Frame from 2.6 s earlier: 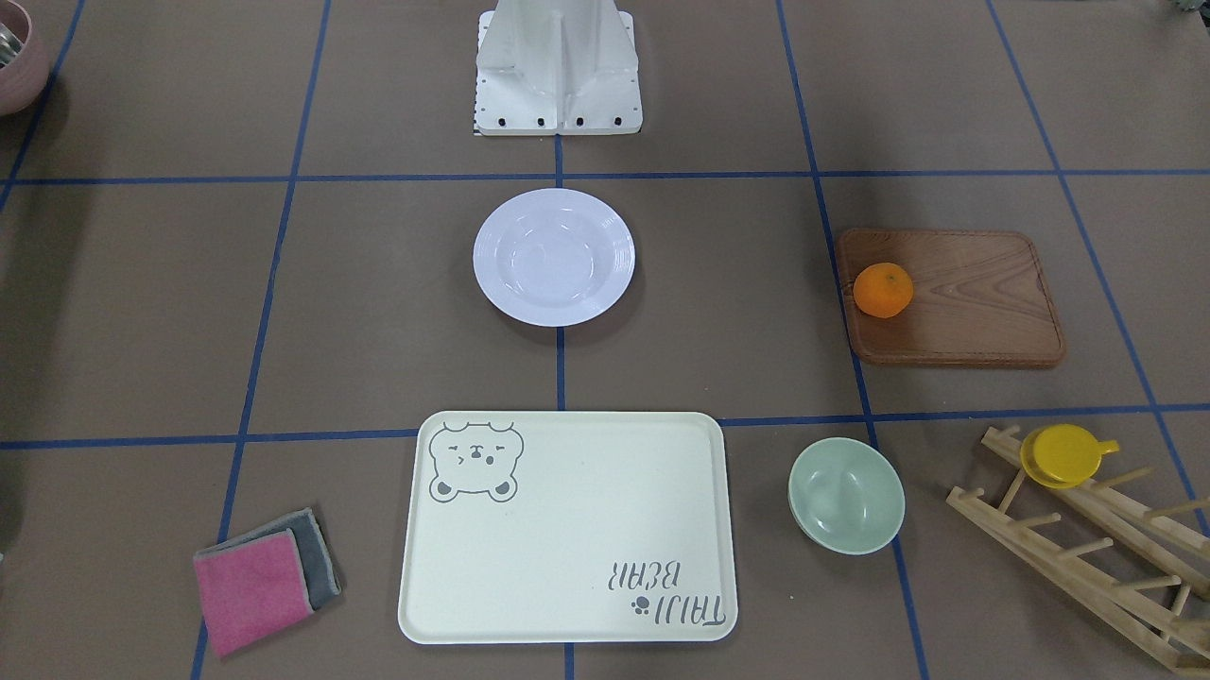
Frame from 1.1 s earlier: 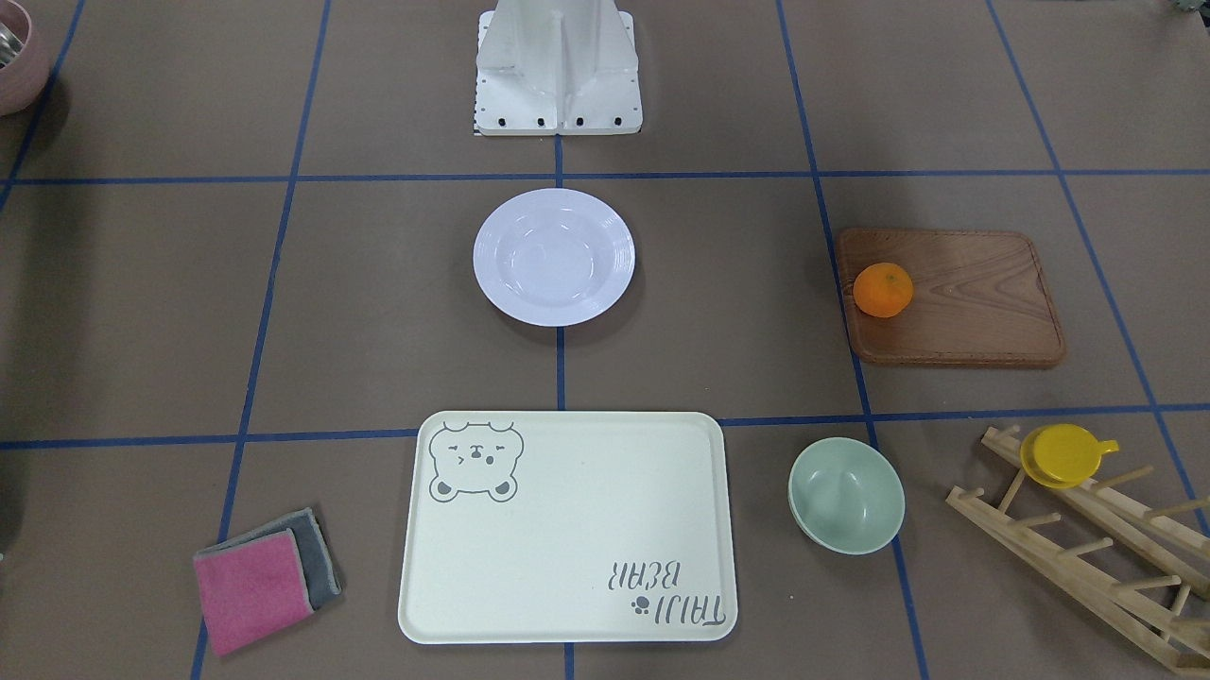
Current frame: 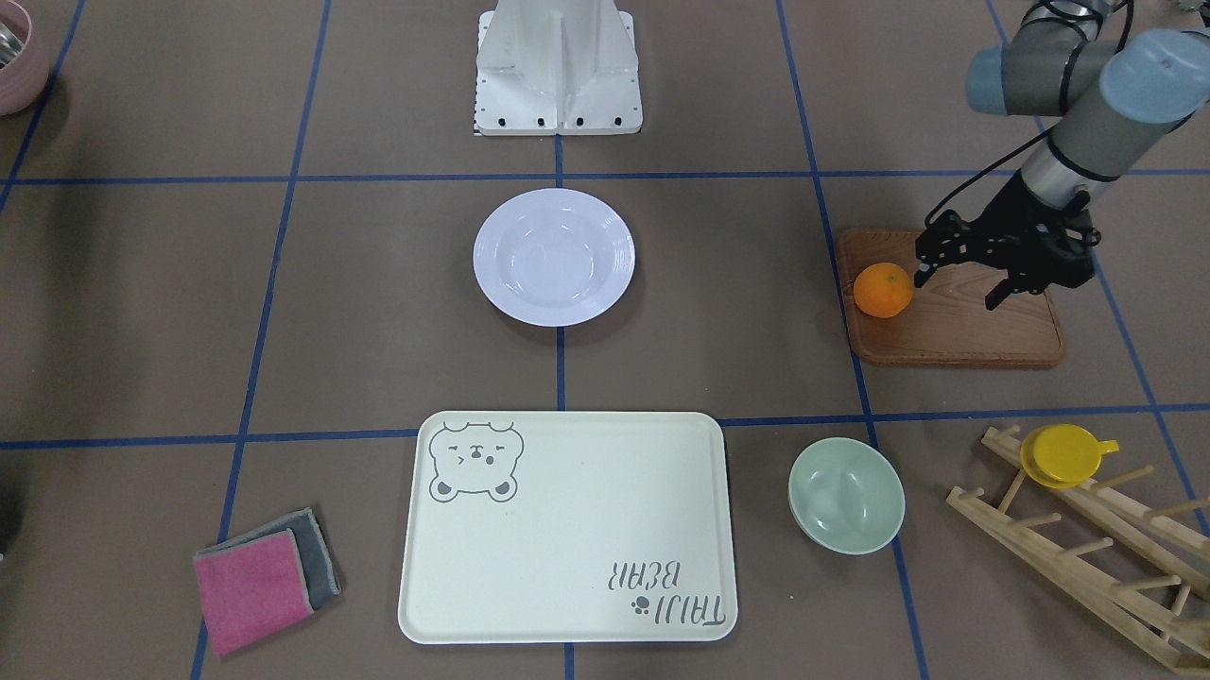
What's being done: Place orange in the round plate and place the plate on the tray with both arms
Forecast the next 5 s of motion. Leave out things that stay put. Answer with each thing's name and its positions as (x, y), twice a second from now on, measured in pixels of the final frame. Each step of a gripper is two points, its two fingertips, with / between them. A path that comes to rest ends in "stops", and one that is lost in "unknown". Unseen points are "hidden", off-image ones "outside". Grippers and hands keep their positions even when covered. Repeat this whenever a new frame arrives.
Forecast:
orange: (883, 289) (883, 289) (888, 290) (892, 291) (888, 291) (814, 285) (717, 276) (620, 268) (567, 254) (549, 244) (539, 241)
robot's left gripper: (986, 306)/(919, 285) (940, 301)/(877, 281) (926, 301)/(865, 282) (923, 300)/(862, 282) (918, 301)/(864, 285) (869, 303)/(817, 289) (742, 282)/(687, 275) (636, 273)/(583, 270) (593, 256)/(541, 253) (593, 252)/(529, 245) (730, 284)/(658, 270)
robot's right gripper: outside outside outside outside outside outside (28, 289)/outside (145, 295)/(72, 313) (254, 282)/(184, 297) (344, 269)/(276, 284) (412, 244)/(346, 257)

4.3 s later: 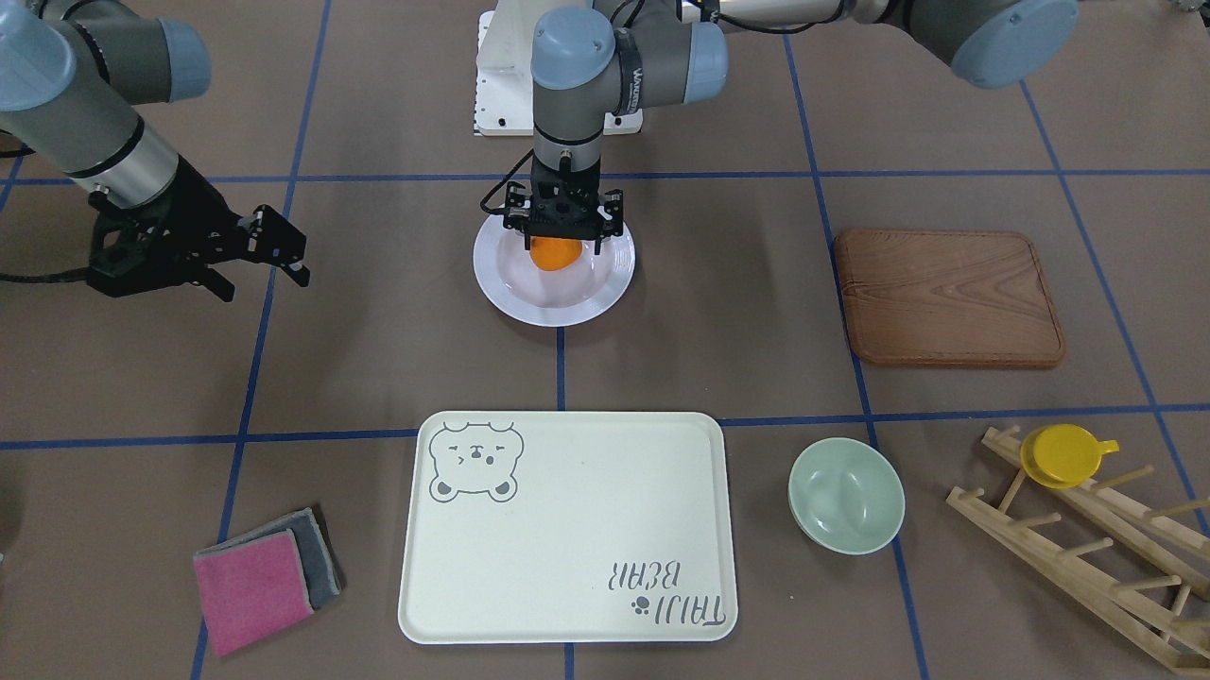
orange: (554, 246) (543, 243) (540, 239) (542, 233) (542, 233) (543, 235) (556, 239) (568, 243) (583, 256) (579, 310) (565, 341)
round white plate: (554, 257) (554, 257) (554, 257) (554, 257) (554, 257) (555, 257) (559, 259) (563, 261) (567, 263) (566, 288) (564, 319)
robot's left gripper: (594, 254)/(531, 249) (636, 260)/(569, 250) (863, 322)/(787, 303) (1172, 362)/(1083, 329) outside outside stops
robot's right gripper: (307, 279)/(238, 293) (373, 255)/(305, 270) (458, 230)/(396, 244) (501, 215)/(452, 228) (469, 220)/(439, 234) (472, 219)/(448, 229) (506, 226)/(478, 233) (524, 241)/(504, 245) (519, 245)/(515, 245) (518, 239)/(515, 240) (509, 278)/(507, 279)

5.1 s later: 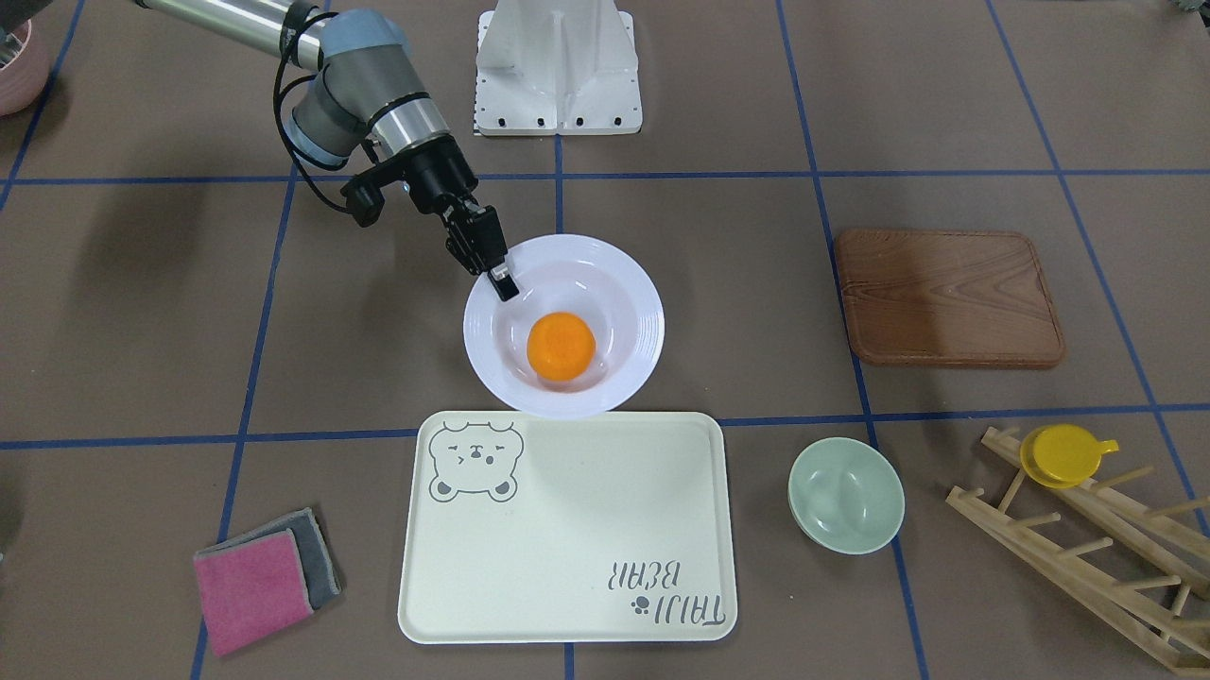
orange: (562, 348) (603, 491) (605, 526) (600, 544) (600, 541) (600, 538) (601, 544) stops
round white plate: (563, 325) (594, 467) (597, 504) (596, 525) stops
robot's right gripper: (510, 299)/(508, 300) (543, 429)/(539, 429) (547, 484)/(542, 481) (531, 461)/(491, 451) (441, 422)/(374, 417) (238, 380)/(155, 391) (10, 339)/outside outside outside outside outside

